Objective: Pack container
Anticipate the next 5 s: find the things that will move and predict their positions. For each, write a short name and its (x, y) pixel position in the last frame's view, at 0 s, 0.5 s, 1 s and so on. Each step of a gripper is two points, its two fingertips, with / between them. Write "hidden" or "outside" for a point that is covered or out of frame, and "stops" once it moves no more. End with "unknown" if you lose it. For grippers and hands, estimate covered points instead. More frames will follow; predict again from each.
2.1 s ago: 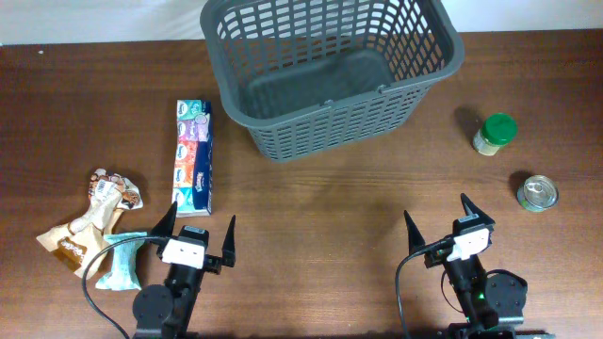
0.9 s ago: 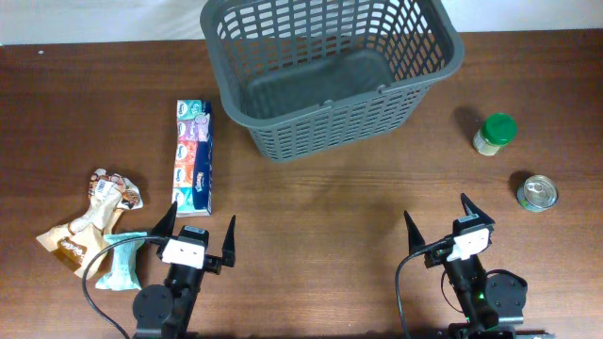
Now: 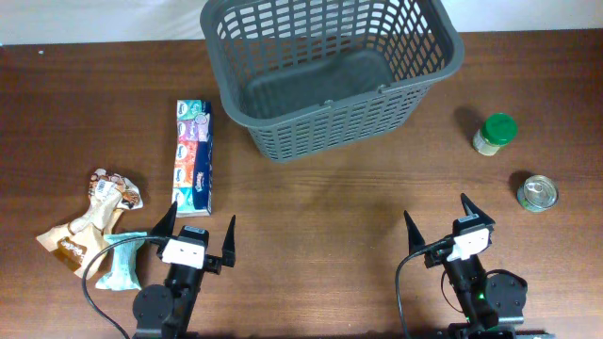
robot's left gripper: (182, 205)/(232, 216) (182, 205)/(232, 216) (172, 194)/(227, 207) (207, 210)/(260, 247) (204, 193)/(256, 236) (210, 199)/(262, 256) (170, 174)/(230, 203) (156, 181)/(213, 188) (170, 156)/(221, 149) (291, 183)/(349, 192) (290, 198)/(347, 210)
robot's right gripper: (409, 212)/(458, 196) (409, 212)/(458, 196) (410, 211)/(459, 196) (402, 214)/(448, 195) (428, 190)/(482, 174) (458, 166)/(529, 126) (492, 135)/(568, 115) (522, 87)/outside (476, 79)/(542, 80) (452, 30)/(513, 25) (417, 42)/(467, 34)

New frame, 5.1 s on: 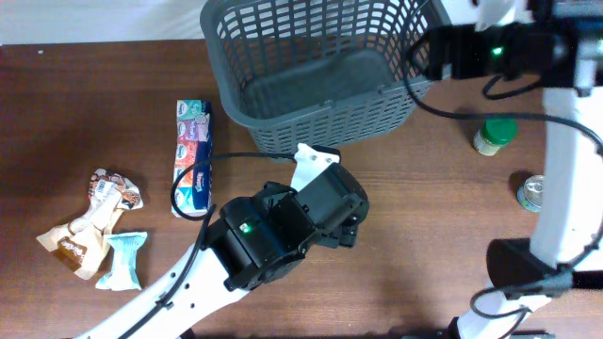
robot's left gripper: (291, 198)/(348, 210) (285, 208)/(339, 222) (287, 209)/(340, 223) (287, 209)/(340, 223) (290, 212)/(343, 226) (291, 213)/(344, 228) (321, 218)/(321, 218) (322, 205)/(322, 205) (316, 187)/(316, 187) (311, 172)/(311, 172) (307, 168)/(307, 168)
robot's right gripper: (408, 57)/(457, 51) (400, 32)/(456, 25) (393, 42)/(443, 41) (391, 44)/(440, 43) (387, 30)/(435, 27) (378, 39)/(423, 38) (397, 38)/(402, 38) (402, 39)/(402, 39) (414, 45)/(414, 45) (424, 49)/(424, 49) (426, 56)/(426, 56)

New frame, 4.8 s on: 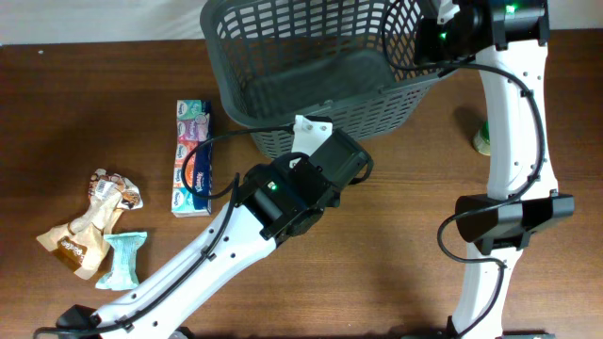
robot's left gripper: (309, 170)/(309, 170) (296, 161)/(296, 161) (294, 151)/(294, 151) (300, 151)/(300, 151) (300, 149)/(300, 149) (285, 142)/(285, 142) (281, 139)/(281, 139) (266, 133)/(266, 133) (263, 132)/(263, 132) (252, 128)/(252, 128) (253, 126)/(253, 126)
robot's right gripper: (426, 54)/(426, 54) (426, 57)/(426, 57) (426, 60)/(426, 60) (427, 64)/(427, 64) (427, 64)/(427, 64) (427, 65)/(427, 65) (425, 67)/(425, 67) (425, 69)/(425, 69) (425, 74)/(425, 74) (426, 79)/(426, 79) (426, 81)/(426, 81)

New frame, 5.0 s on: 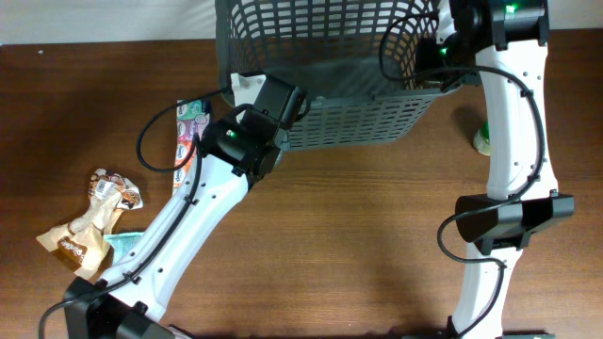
robot's left gripper: (253, 126)/(253, 126) (245, 127)/(260, 125) (241, 128)/(264, 124) (240, 127)/(264, 124) (199, 133)/(236, 126) (102, 174)/(173, 153) (92, 181)/(163, 159) (92, 181)/(164, 159) (97, 186)/(168, 167) (100, 191)/(171, 174) (100, 191)/(171, 174)
robot's right gripper: (426, 81)/(426, 81) (410, 77)/(439, 80) (391, 68)/(432, 72) (374, 59)/(413, 59) (403, 39)/(457, 32) (598, 26)/outside outside (561, 101)/outside (515, 89)/(559, 116) (502, 104)/(544, 128) (498, 107)/(539, 131)

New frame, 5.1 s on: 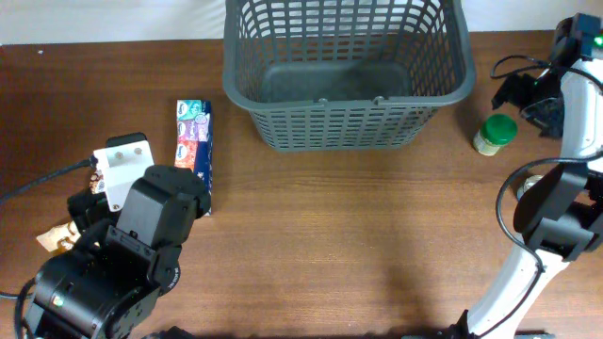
robot's right gripper: (497, 109)/(537, 132) (493, 112)/(533, 135) (486, 121)/(525, 143) (485, 125)/(523, 147) (469, 130)/(509, 147) (469, 129)/(508, 147) (469, 128)/(508, 145) (471, 128)/(510, 146) (475, 129)/(514, 147) (474, 129)/(514, 147) (472, 133)/(511, 151)

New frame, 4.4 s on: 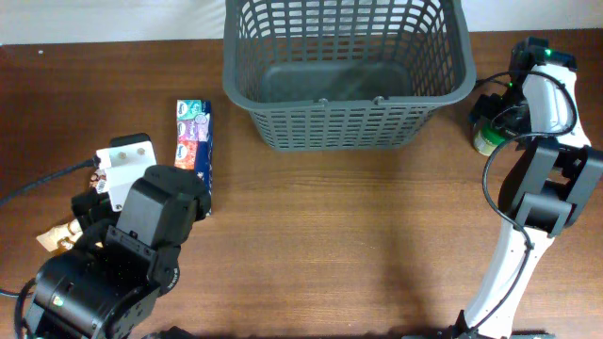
small jar with green lid: (495, 134) (495, 134) (495, 134) (495, 134) (495, 134) (517, 112) (547, 63) (550, 24) hidden (398, 31) (389, 45)
robot's right gripper: (475, 129)/(514, 147) (472, 133)/(511, 151) (473, 133)/(507, 149) (477, 136)/(501, 147) (477, 136)/(501, 147) (503, 103)/(528, 117) (545, 43)/(571, 63) (530, 10)/(561, 29) outside (384, 32)/(413, 34) (376, 47)/(404, 49)

